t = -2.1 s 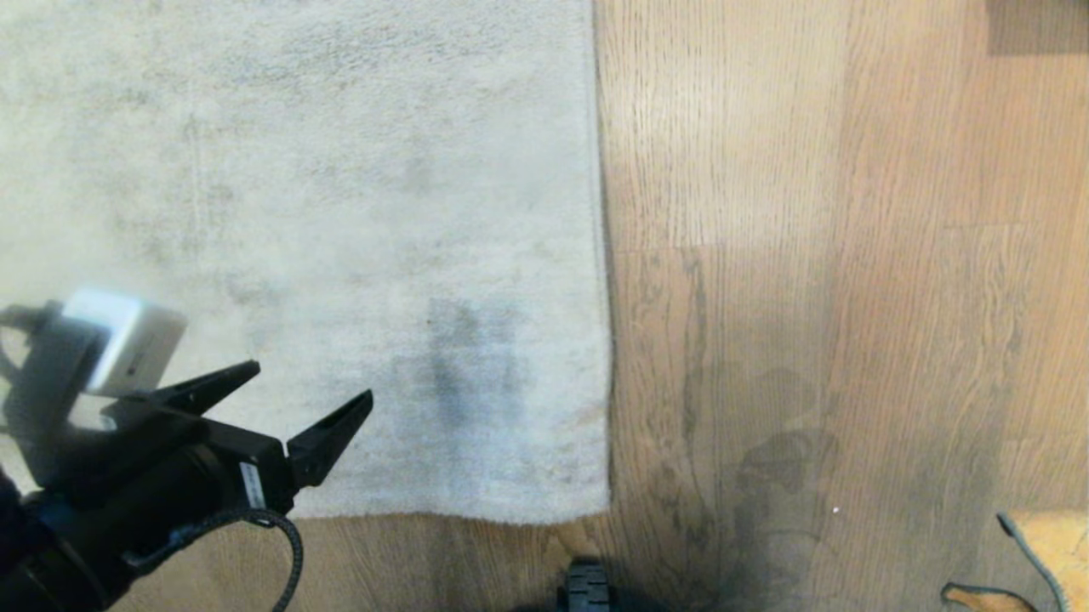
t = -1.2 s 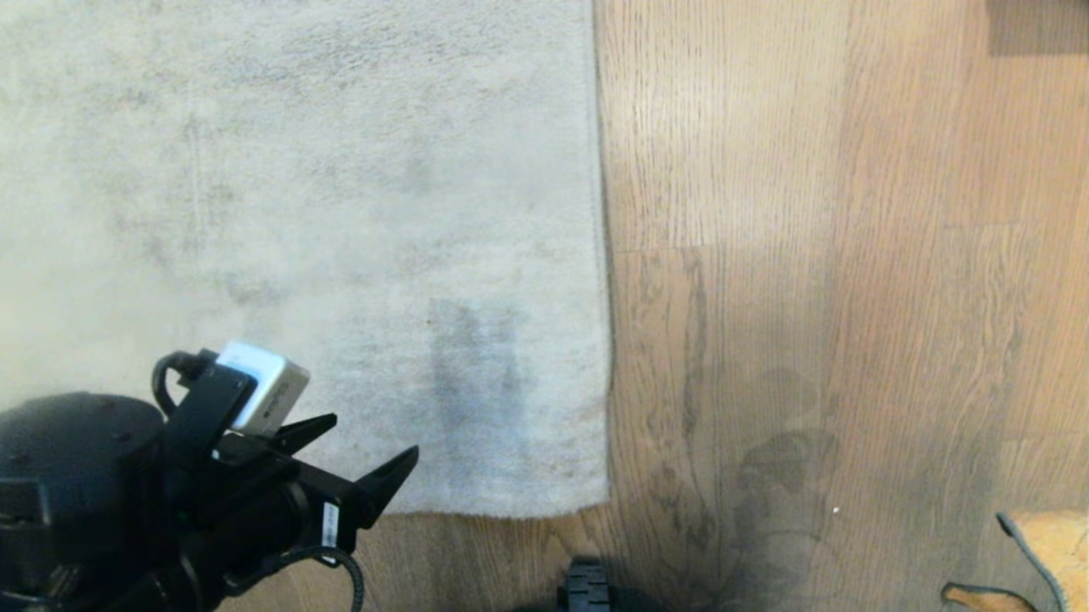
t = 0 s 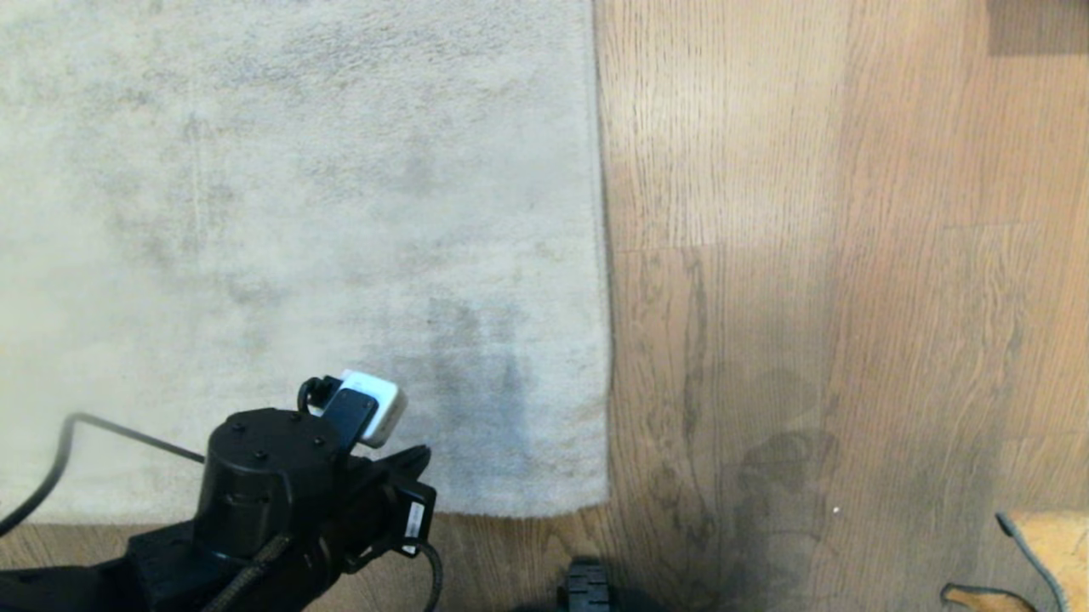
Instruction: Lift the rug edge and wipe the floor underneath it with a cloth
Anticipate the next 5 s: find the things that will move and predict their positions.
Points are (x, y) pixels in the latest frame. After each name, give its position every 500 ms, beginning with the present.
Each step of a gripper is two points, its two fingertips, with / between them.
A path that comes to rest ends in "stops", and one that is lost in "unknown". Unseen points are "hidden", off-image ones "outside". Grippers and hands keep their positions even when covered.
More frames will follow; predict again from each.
robot's left gripper: (431, 459)/(433, 460) (464, 449)/(466, 450) (489, 491)/(491, 492) (531, 497)/(533, 498) (540, 487)/(542, 488) (545, 458)/(546, 459) (551, 467)/(553, 468) (546, 511)/(548, 512) (551, 513)/(553, 514) (576, 503)/(577, 505) (577, 503)/(579, 504)

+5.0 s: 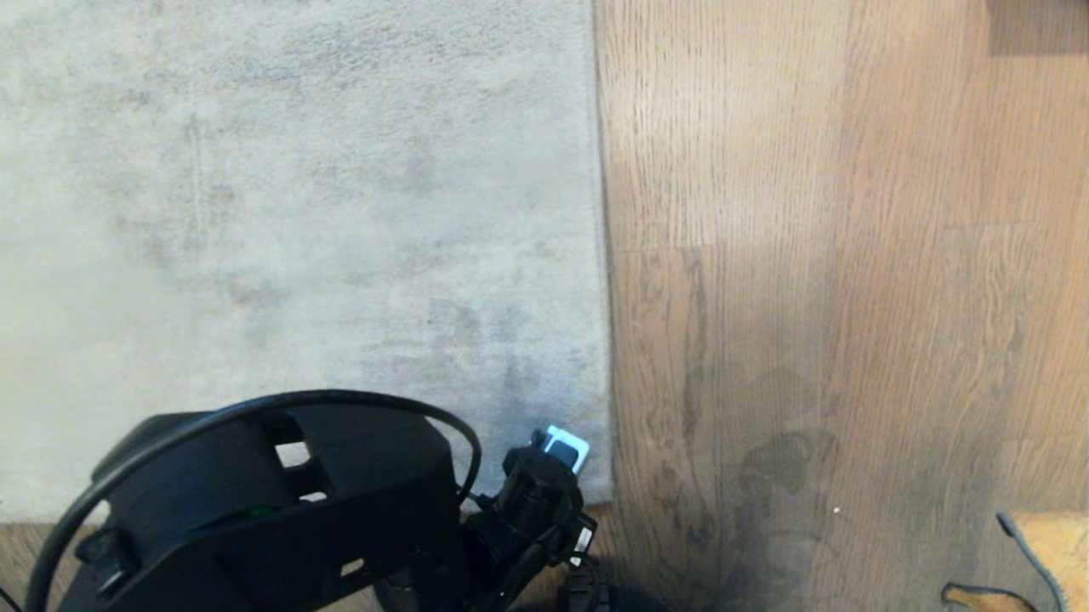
robot's left gripper: (577, 503)/(579, 504) (577, 496)/(579, 497) (557, 484)/(559, 485) (477, 468)/(479, 469) (324, 480)/(326, 481) (190, 538)/(193, 538) (137, 609)/(140, 609) outside outside outside outside

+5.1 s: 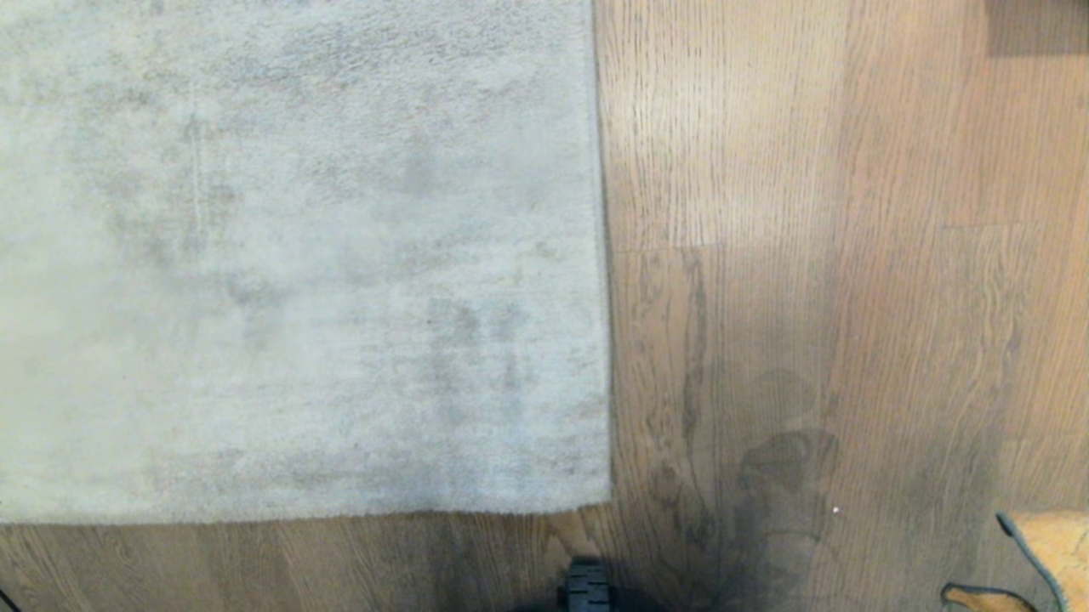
light grey rug: (303, 257) (303, 257) (303, 257) (303, 257) (303, 257) (295, 257) (268, 259) (227, 261) (200, 262) (186, 263) (185, 264)

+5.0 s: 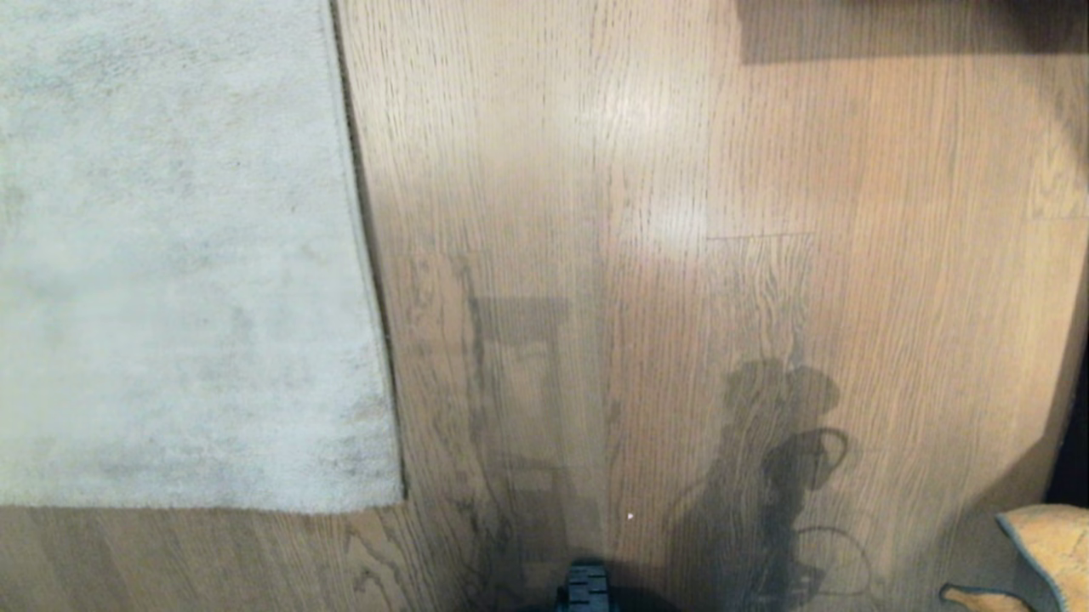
orange cloth: (1045, 571) (1045, 571) (1045, 572) (1045, 572) (1045, 573) (1044, 570) (1045, 563) (1043, 547) (1033, 510) (997, 497) (961, 484)
robot's right gripper: outside outside outside outside outside outside outside outside outside (1036, 487)/(1052, 481) (985, 482)/(999, 476)

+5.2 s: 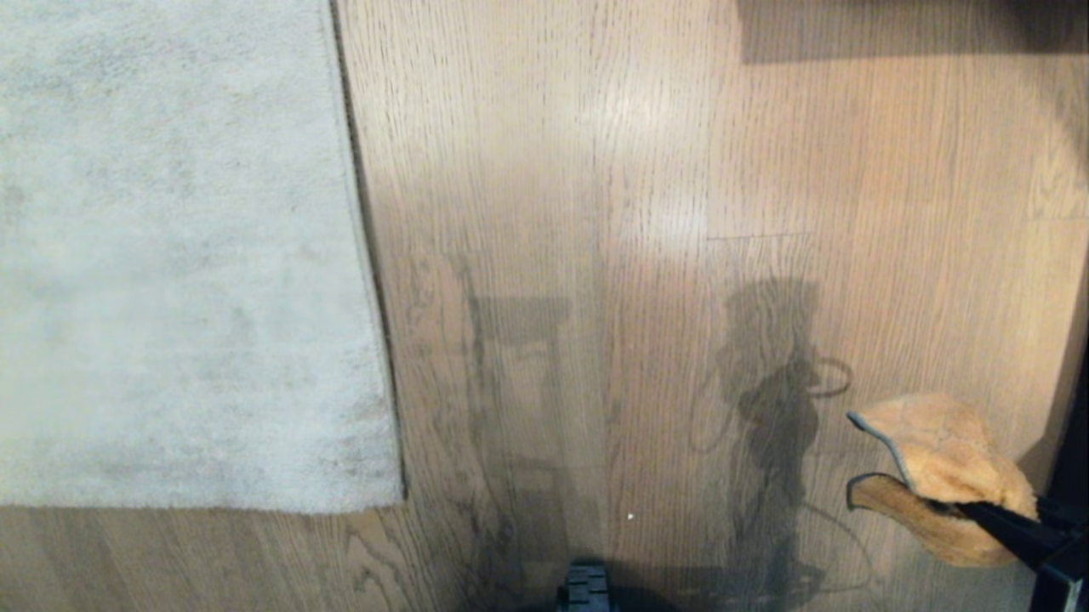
orange cloth: (946, 479) (887, 409) (871, 346) (875, 287) (879, 244) stops
robot's right gripper: (960, 480)/(973, 473) (888, 406)/(901, 401) (861, 343)/(873, 338) (869, 280)/(882, 277) (914, 233)/(928, 231) (922, 242)/(936, 240) (895, 264)/(953, 256) (889, 290)/(971, 277) (889, 335)/(982, 317) (900, 356)/(1001, 333) (922, 370)/(990, 353)

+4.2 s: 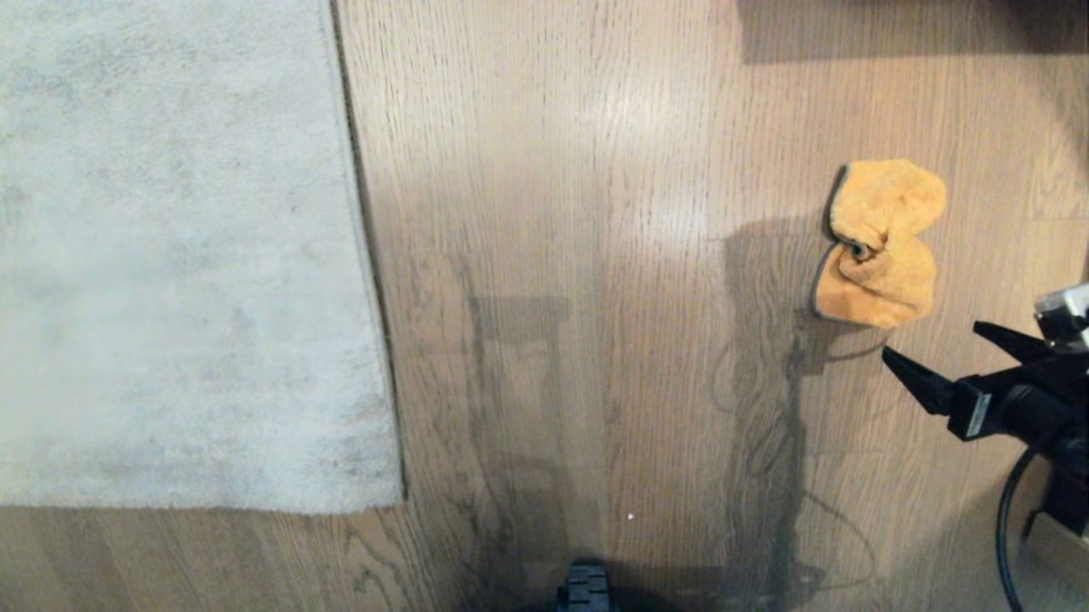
robot's right gripper: (892, 348)/(989, 326) (905, 365)/(1007, 342) (931, 369)/(977, 357) (961, 388)/(963, 387) (971, 428)/(973, 428) (986, 477)/(988, 476) (1012, 510)/(1015, 509) (1038, 538)/(1041, 538) (1077, 598)/(1080, 598) outside outside

